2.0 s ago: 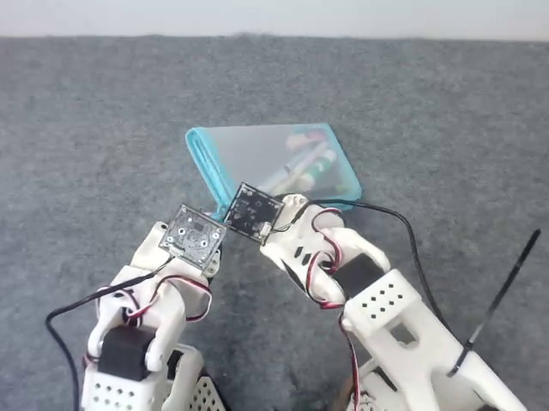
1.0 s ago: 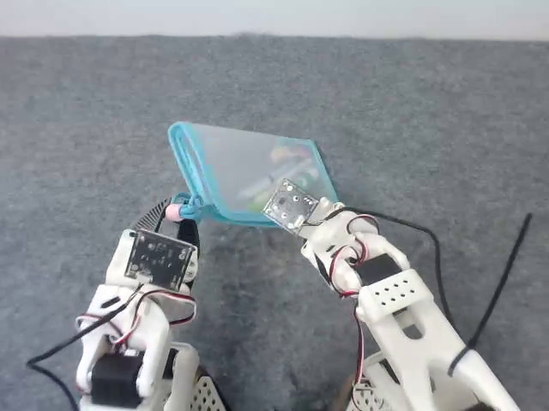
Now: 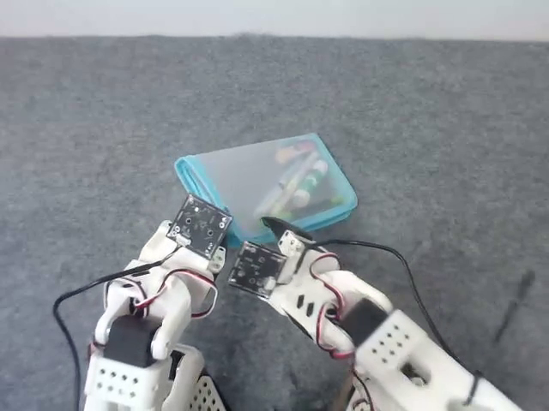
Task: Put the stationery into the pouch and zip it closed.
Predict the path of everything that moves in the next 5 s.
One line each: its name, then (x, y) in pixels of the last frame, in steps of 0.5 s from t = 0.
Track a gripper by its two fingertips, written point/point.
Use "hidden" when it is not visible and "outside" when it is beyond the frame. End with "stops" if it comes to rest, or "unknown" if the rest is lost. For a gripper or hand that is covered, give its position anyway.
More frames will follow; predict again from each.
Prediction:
mesh pouch with blue trim: (269, 187) (271, 176) (284, 196) (283, 193) (283, 193) (284, 194) (284, 194) (285, 193) (285, 193) (282, 188) (282, 188)
pink eraser: (295, 152) (300, 143) (306, 157) (313, 153) stops
green and white glue stick: (310, 183) (311, 175) (323, 187) (326, 186) (326, 186) (327, 185) (328, 184) (329, 184) (329, 184) (325, 183) (324, 183)
cream pen: (293, 185) (293, 175) (305, 189) (309, 186) (309, 186) (310, 186) (310, 186) (311, 186) (311, 186) (308, 182) (307, 183)
light blue pen: (280, 187) (280, 177) (292, 194) (292, 190) (292, 190) (292, 191) (293, 191) (293, 191) (293, 191) (289, 187) (289, 187)
green and black pen: (305, 210) (307, 201) (317, 216) (315, 216) (315, 216) (316, 217) (318, 217) (318, 217) (318, 217) (313, 213) (313, 213)
left gripper: (208, 218)/(214, 220) (220, 224)/(225, 228) (221, 225)/(226, 229) (215, 225)/(220, 229) (216, 226)/(221, 229) (218, 229)/(223, 232) (218, 230)/(223, 233) (218, 230)/(223, 234) (218, 230)/(223, 234) (210, 225)/(215, 228) (216, 220)/(221, 223)
right gripper: (243, 253)/(262, 218) (248, 216)/(252, 209) (265, 248)/(274, 238) (289, 270)/(306, 252) (281, 243)/(295, 227) (273, 222)/(288, 207) (271, 225)/(286, 211) (264, 238)/(277, 223) (252, 254)/(269, 234) (238, 259)/(272, 217) (241, 253)/(279, 200)

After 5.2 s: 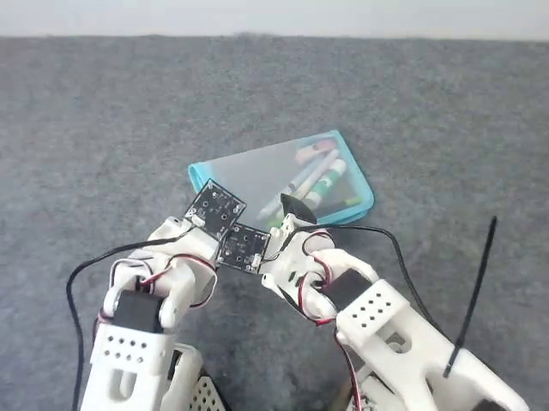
mesh pouch with blue trim: (282, 188) (282, 187) (278, 180) (280, 173) (292, 180) (304, 187) (314, 192) (314, 193) (314, 193) (313, 190) (312, 189)
pink eraser: (316, 151) (316, 150) (317, 146) (319, 143) (325, 145) (331, 146) (336, 148) (337, 150) stops
green and white glue stick: (324, 183) (324, 183) (321, 179) (322, 176) (333, 177) (344, 177) (353, 178) (354, 181) stops
cream pen: (307, 183) (307, 183) (305, 178) (307, 174) (317, 176) (328, 179) (337, 182) stops
light blue pen: (289, 187) (289, 186) (288, 180) (291, 173) (302, 178) (313, 182) (323, 186) stops
green and black pen: (313, 213) (312, 212) (308, 207) (309, 203) (323, 206) (336, 208) (348, 211) stops
left gripper: (220, 218)/(225, 222) (215, 217)/(220, 220) (212, 218)/(217, 221) (211, 218)/(217, 221) (213, 220)/(219, 223) (215, 221)/(221, 225) (219, 223)/(224, 226) (229, 224)/(234, 227) (239, 225)/(244, 228) (244, 225)/(249, 229) (244, 225)/(249, 229)
right gripper: (244, 249)/(281, 193) (250, 245)/(289, 200) (253, 230)/(284, 192) (257, 216)/(270, 201) (274, 219)/(284, 207) (291, 221)/(299, 213) (303, 226)/(312, 217) (297, 239)/(319, 213) (291, 253)/(326, 209) (289, 252)/(321, 199) (280, 245)/(303, 205)

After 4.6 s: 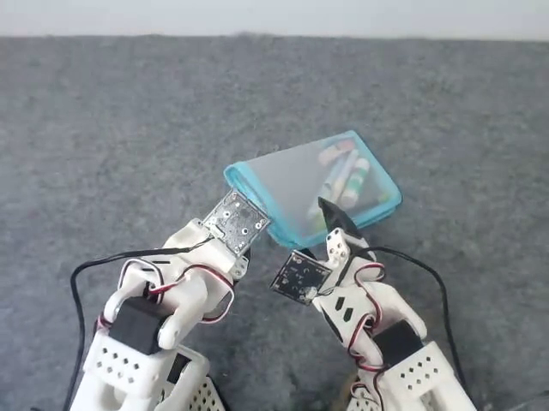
mesh pouch with blue trim: (312, 189) (311, 189) (311, 198) (319, 207) (326, 216) (328, 207) (281, 218) (293, 215) (311, 216) (322, 214) (323, 213)
pink eraser: (336, 152) (336, 152) (333, 159) (338, 170) (343, 180) (336, 167) (304, 166) (313, 164) (325, 162) (333, 161) (335, 160)
green and white glue stick: (355, 182) (353, 183) (350, 190) (356, 200) (363, 211) (360, 195) (323, 201) (330, 200) (346, 196) (358, 193) (360, 192)
cream pen: (339, 184) (337, 185) (335, 192) (340, 203) (346, 213) (346, 200) (305, 205) (313, 203) (331, 200) (343, 198) (346, 197)
light blue pen: (325, 189) (323, 189) (320, 197) (326, 208) (332, 219) (333, 206) (291, 214) (298, 212) (318, 207) (331, 205) (333, 205)
green and black pen: (349, 211) (347, 212) (347, 220) (354, 230) (361, 240) (362, 227) (311, 238) (318, 235) (339, 232) (354, 228) (357, 227)
left gripper: (244, 225)/(250, 229) (244, 225)/(249, 229) (247, 225)/(252, 229) (226, 221)/(231, 224) (205, 218)/(210, 220) (192, 213)/(198, 215) (175, 214)/(181, 216) (207, 227)/(213, 229) (216, 229)/(228, 234) (221, 230)/(246, 243) (202, 224)/(241, 234)
right gripper: (289, 251)/(319, 197) (278, 244)/(298, 207) (274, 236)/(280, 229) (282, 248)/(288, 241) (290, 259)/(296, 253) (305, 251)/(311, 244) (337, 236)/(347, 228) (335, 223)/(345, 216) (303, 241)/(312, 233) (268, 243)/(276, 234) (262, 245)/(270, 236)

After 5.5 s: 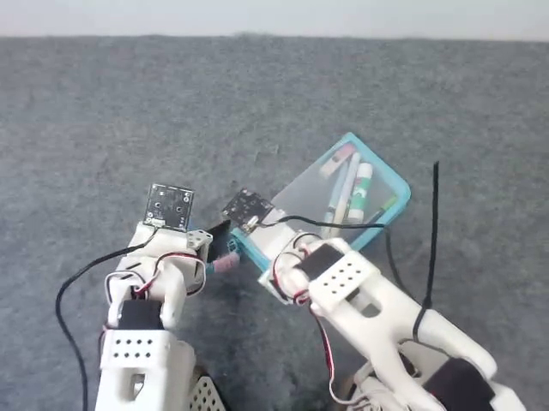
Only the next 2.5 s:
left gripper: (178, 217)/(231, 220) (179, 217)/(234, 219) (153, 201)/(214, 202) (154, 201)/(213, 202) (147, 240)/(202, 244) (134, 253)/(189, 253)
right gripper: (262, 248)/(270, 240) (282, 228)/(291, 220) (324, 209)/(333, 203) (377, 215)/(387, 211) (398, 246)/(408, 243) (392, 277)/(402, 275)

